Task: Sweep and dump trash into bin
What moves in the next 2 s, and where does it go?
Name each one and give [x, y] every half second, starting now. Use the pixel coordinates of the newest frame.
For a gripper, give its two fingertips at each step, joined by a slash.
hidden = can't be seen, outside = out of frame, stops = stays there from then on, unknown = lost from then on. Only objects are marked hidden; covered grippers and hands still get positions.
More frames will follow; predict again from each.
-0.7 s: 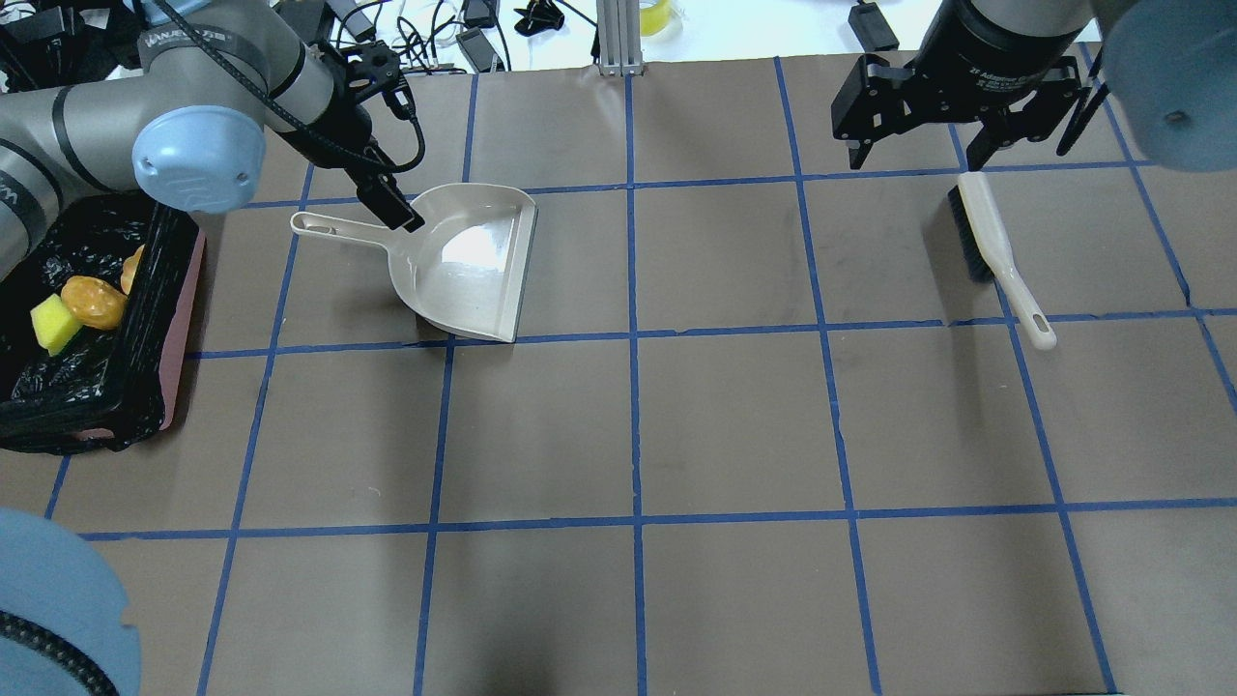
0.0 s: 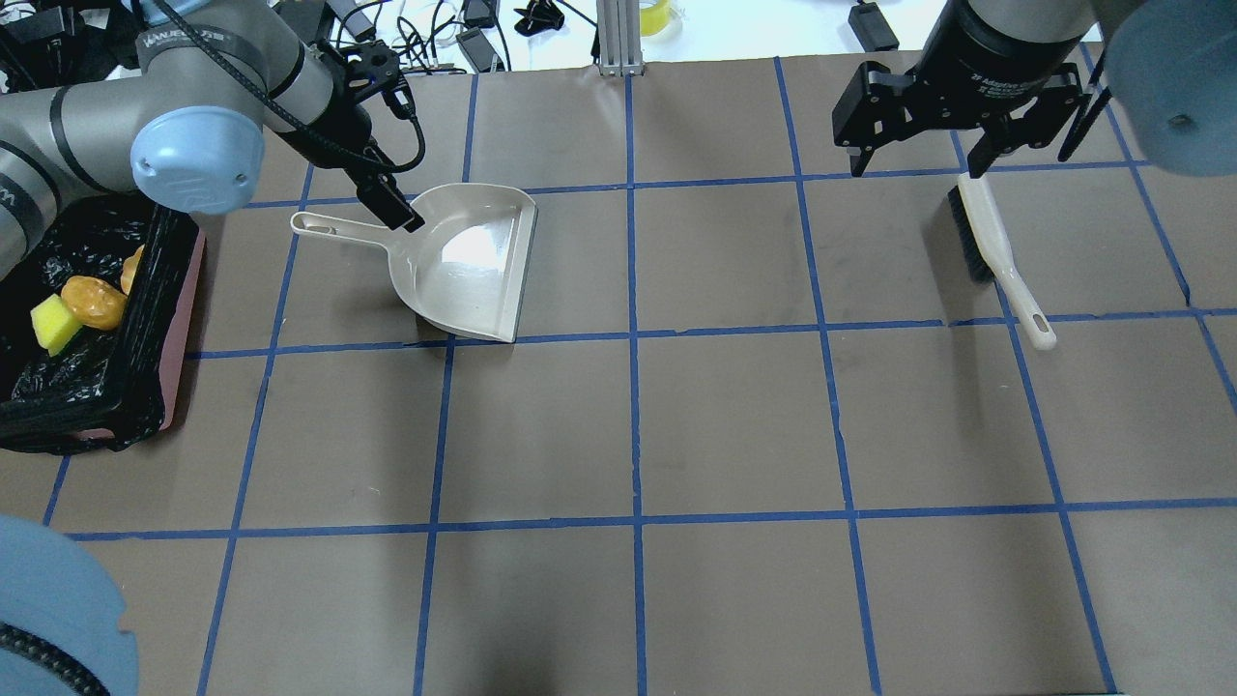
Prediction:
robot's left gripper: [392, 175]/[420, 226] [390, 172]/[417, 223] [390, 171]/[419, 222] [385, 171]/[425, 214] [372, 174]/[430, 196]

